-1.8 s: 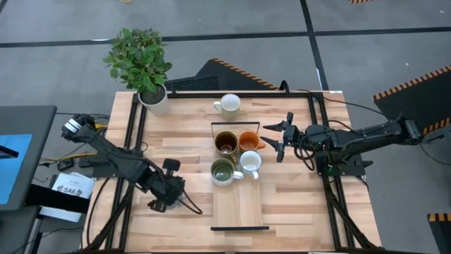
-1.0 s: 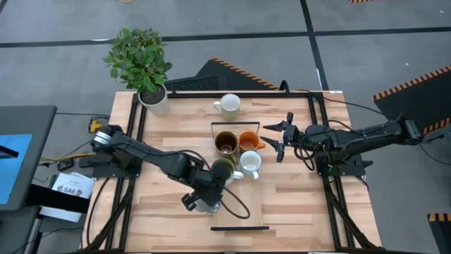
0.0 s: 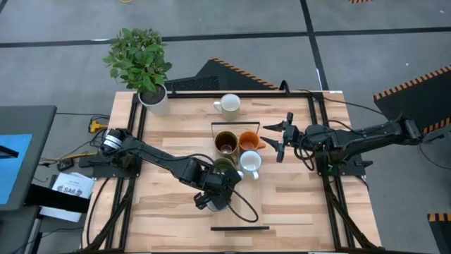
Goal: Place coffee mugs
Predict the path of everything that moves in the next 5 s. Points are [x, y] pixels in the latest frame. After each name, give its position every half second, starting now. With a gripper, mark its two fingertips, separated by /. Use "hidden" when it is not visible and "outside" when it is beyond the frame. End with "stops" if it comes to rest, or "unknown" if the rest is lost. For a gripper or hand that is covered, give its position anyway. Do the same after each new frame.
white mug with dark rim: [218, 200] [220, 198] [225, 197] [230, 195] stops
large cream mug: [229, 107] [229, 107] [229, 107] [229, 107] [229, 107] [229, 107] [229, 107] [229, 107] [230, 108] [231, 109] [251, 114]
robot's left gripper: [227, 193]/[226, 194] [231, 190]/[227, 192] [239, 187]/[233, 191] [236, 179]/[231, 184] [226, 184]/[221, 191] [212, 162]/[210, 170] [187, 148]/[187, 156] stops
robot's right gripper: [261, 137]/[263, 127] [261, 137]/[263, 127] [261, 137]/[263, 127] [261, 137]/[263, 127] [261, 137]/[263, 128] [261, 137]/[263, 127] [261, 110]/[267, 104] [244, 95]/[250, 92] [237, 105]/[242, 103] [238, 104]/[241, 103] [251, 95]/[251, 94]

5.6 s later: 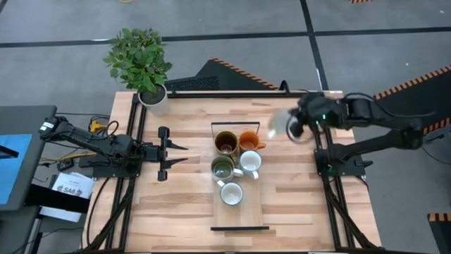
large cream mug: [281, 123] [273, 178] [260, 196] [254, 195] [251, 194] stops
robot's left gripper: [188, 149]/[188, 157] [188, 149]/[188, 157] [188, 149]/[188, 157] [188, 149]/[188, 157] [188, 149]/[188, 157] [188, 149]/[188, 157] [188, 149]/[188, 157] [188, 147]/[188, 155] [185, 141]/[186, 149] [181, 139]/[181, 139] [178, 148]/[178, 148]
robot's right gripper: [288, 111]/[289, 111] [272, 174]/[272, 173] [258, 182]/[258, 181] [252, 180]/[252, 179] [249, 182]/[249, 180] [248, 180]/[249, 177] [253, 180]/[253, 169] [274, 157]/[277, 147] [271, 147]/[272, 138] stops

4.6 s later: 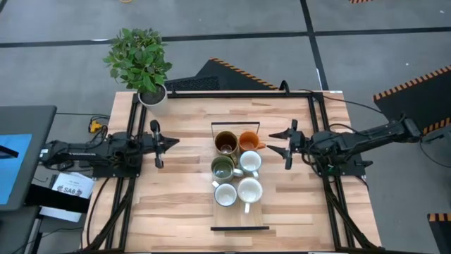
robot's right gripper: [267, 145]/[269, 136] [269, 145]/[271, 136] [278, 142]/[278, 142] [279, 145]/[279, 145] [278, 146]/[278, 146] [277, 147]/[277, 145] [281, 143]/[281, 141] stops

